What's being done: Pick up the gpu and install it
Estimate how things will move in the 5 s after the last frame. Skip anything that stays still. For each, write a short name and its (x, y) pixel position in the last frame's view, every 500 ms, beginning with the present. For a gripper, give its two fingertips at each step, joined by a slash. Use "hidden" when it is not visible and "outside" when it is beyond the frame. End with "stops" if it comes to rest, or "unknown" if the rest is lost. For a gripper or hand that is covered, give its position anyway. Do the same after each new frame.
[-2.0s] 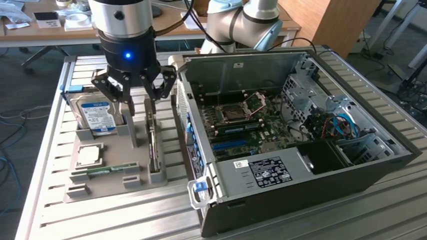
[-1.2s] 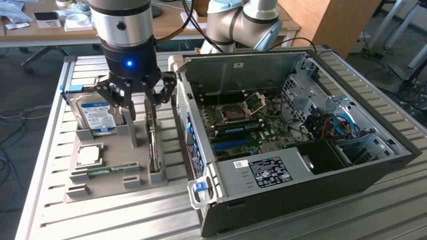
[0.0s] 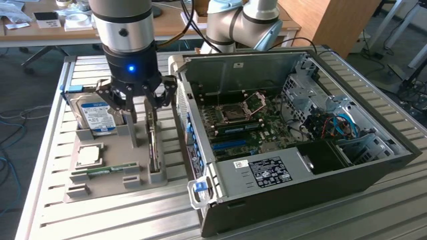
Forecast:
gripper: (155, 120)/(136, 122) (156, 121)/(137, 123) (156, 123)/(138, 125) (157, 126)/(139, 127) (157, 126)/(139, 128) (157, 128)/(139, 130) (158, 129)/(140, 131) (159, 131)/(141, 133) (159, 134)/(142, 136) stops

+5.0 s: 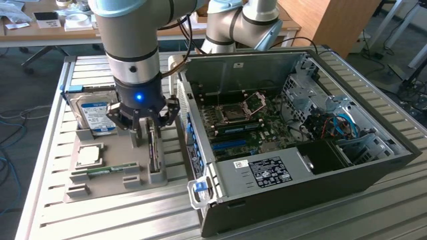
gripper: (159, 137)/(142, 139) (160, 139)/(143, 141) (160, 141)/(143, 143) (160, 143)/(144, 145) stops

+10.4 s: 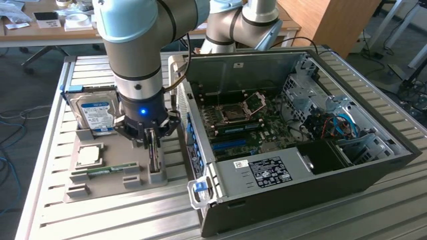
graphics card: (153, 141) (153, 141) (153, 141) (153, 141) (153, 141) (153, 140) (152, 137) (151, 134) (151, 131) (150, 126) (149, 120)
gripper: (160, 146)/(147, 148) (157, 147)/(150, 147) (157, 147)/(150, 147) (157, 146)/(150, 147) (157, 146)/(150, 147) (157, 144)/(150, 145) (157, 142)/(149, 143) (156, 138)/(148, 139) (156, 134)/(148, 135) (155, 129)/(147, 130) (154, 123)/(146, 123)

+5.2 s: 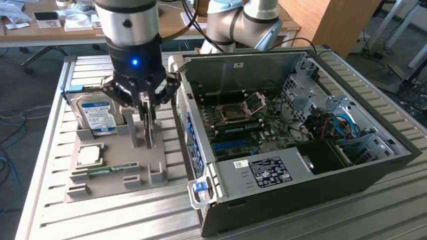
graphics card: (148, 118) (147, 112) (146, 107) (145, 101) (145, 95) (144, 92) (144, 90) (143, 89) (144, 89) (147, 88) (153, 87)
gripper: (153, 120)/(145, 121) (152, 113)/(144, 114) (151, 106)/(143, 107) (151, 101)/(142, 101) (150, 96)/(141, 97) (149, 92)/(140, 93) (149, 90)/(140, 91) (149, 89)/(140, 90) (149, 89)/(140, 89) (152, 88)/(142, 89) (157, 88)/(147, 88)

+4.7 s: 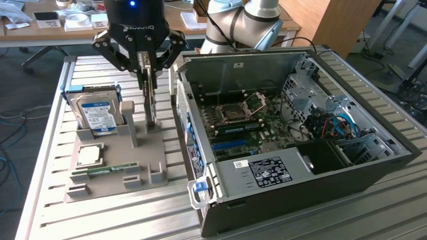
graphics card: (149, 88) (156, 87) (163, 85) (172, 84) (180, 83) (189, 82) (198, 80) (208, 79) (219, 79) (231, 77) (236, 77)
gripper: (153, 88)/(144, 89) (159, 87)/(150, 88) (167, 86)/(157, 86) (175, 84)/(166, 85) (183, 83)/(174, 83) (191, 81)/(182, 82) (199, 80)/(191, 81) (209, 79)/(201, 80) (220, 78)/(211, 78) (230, 77)/(222, 77) (240, 75)/(233, 76)

